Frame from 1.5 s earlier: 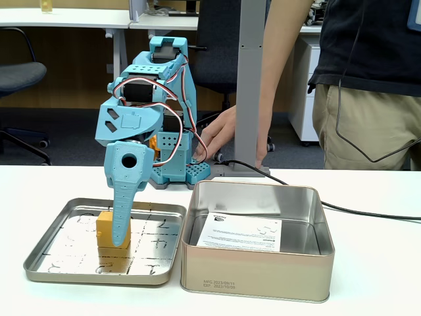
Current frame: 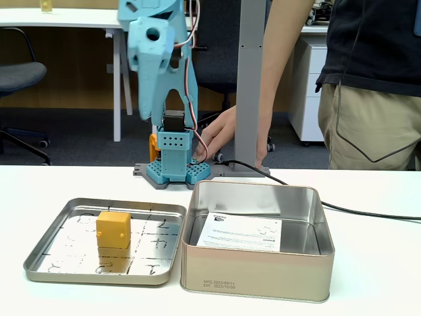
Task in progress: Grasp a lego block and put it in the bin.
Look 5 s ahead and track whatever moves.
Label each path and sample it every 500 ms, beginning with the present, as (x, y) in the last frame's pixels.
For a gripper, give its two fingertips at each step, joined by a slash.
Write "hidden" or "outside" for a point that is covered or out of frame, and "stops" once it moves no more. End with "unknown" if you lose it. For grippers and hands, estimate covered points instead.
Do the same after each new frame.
yellow lego block: (113, 230) (113, 230) (113, 230) (113, 230) (113, 230) (114, 221) (135, 185) (178, 160) (247, 198) (245, 220) (229, 228)
gripper: (142, 118)/(142, 118) (159, 168)/(160, 169) (122, 210)/(135, 207) (106, 244)/(123, 236) (100, 257)/(117, 248) (105, 252)/(109, 250) (110, 201)/(114, 200) (180, 170)/(180, 171) (291, 222)/(286, 222) (256, 248)/(250, 244) (247, 249)/(239, 244)

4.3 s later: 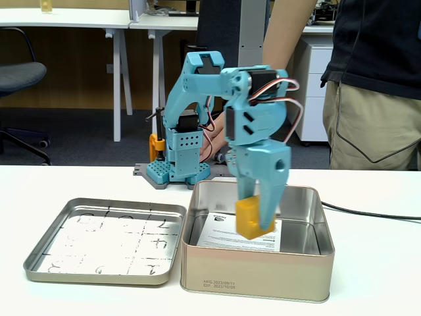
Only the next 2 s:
yellow lego block: (255, 217) (230, 225) (227, 232) (223, 238) (221, 242)
gripper: (272, 240)/(266, 237) (245, 249)/(240, 245) (246, 245)/(230, 235) (213, 198)/(210, 200) (143, 189)/(143, 190)

